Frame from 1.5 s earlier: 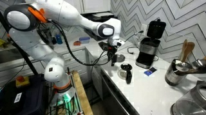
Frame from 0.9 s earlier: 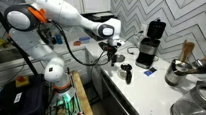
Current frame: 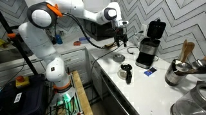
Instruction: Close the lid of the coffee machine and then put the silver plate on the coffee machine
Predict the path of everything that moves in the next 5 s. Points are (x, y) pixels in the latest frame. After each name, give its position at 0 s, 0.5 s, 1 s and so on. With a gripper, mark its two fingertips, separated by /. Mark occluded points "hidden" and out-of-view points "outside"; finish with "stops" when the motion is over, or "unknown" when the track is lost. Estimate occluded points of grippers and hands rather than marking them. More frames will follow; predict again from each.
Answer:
gripper: (126, 47)/(119, 47) (126, 47)/(119, 47) (136, 39)/(129, 41) (140, 35)/(133, 38) (140, 35)/(133, 38) (145, 32)/(138, 36) (149, 28)/(143, 31) (152, 25)/(147, 28) (152, 25)/(148, 26) (153, 27)/(150, 27) (148, 28)/(148, 29)

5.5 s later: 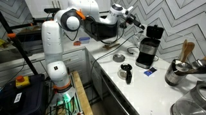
black coffee machine lid: (154, 32) (154, 32) (154, 33) (152, 38) (150, 42) stops
gripper: (144, 28)/(145, 29) (147, 26)/(147, 26) (149, 29)/(150, 27) (145, 34)/(148, 33) (139, 38)/(141, 36) (132, 40)/(132, 37) (130, 43)/(129, 40) (126, 52)/(126, 47) (121, 56)/(119, 49) (118, 60)/(116, 54) (120, 63)/(118, 57)

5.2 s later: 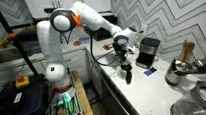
gripper: (121, 63)/(118, 57) (122, 63)/(119, 57) (123, 63)/(120, 58) (123, 62)/(121, 59) (124, 62)/(121, 58) (124, 62)/(121, 59) (123, 61)/(122, 59) (123, 61)/(122, 59) (123, 60)/(122, 59) (123, 58)/(122, 58) (123, 57)/(123, 57)

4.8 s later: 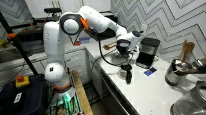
silver plate: (120, 56) (121, 53) (121, 50) (122, 47) (126, 42) (129, 38) (131, 36) (135, 32) (144, 27) (149, 30) (149, 32)
gripper: (123, 57)/(123, 57) (123, 56)/(123, 55) (124, 53)/(124, 53) (124, 48)/(124, 47) (126, 45)/(126, 44) (129, 40)/(128, 40) (130, 37)/(130, 37) (134, 31)/(134, 31) (143, 27)/(143, 27) (145, 31)/(146, 30) (146, 34)/(146, 34)

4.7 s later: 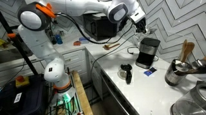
silver plate: (149, 31) (149, 33) (150, 36) (150, 37) stops
gripper: (145, 33)/(145, 33) (146, 36)/(146, 36) (144, 39)/(144, 38) (145, 41)/(145, 41) (146, 42)/(146, 41) (146, 42)/(146, 42) (147, 42)/(147, 42) (146, 43)/(148, 41) (144, 43)/(148, 35) (141, 40)/(143, 32) (140, 30)/(138, 26)

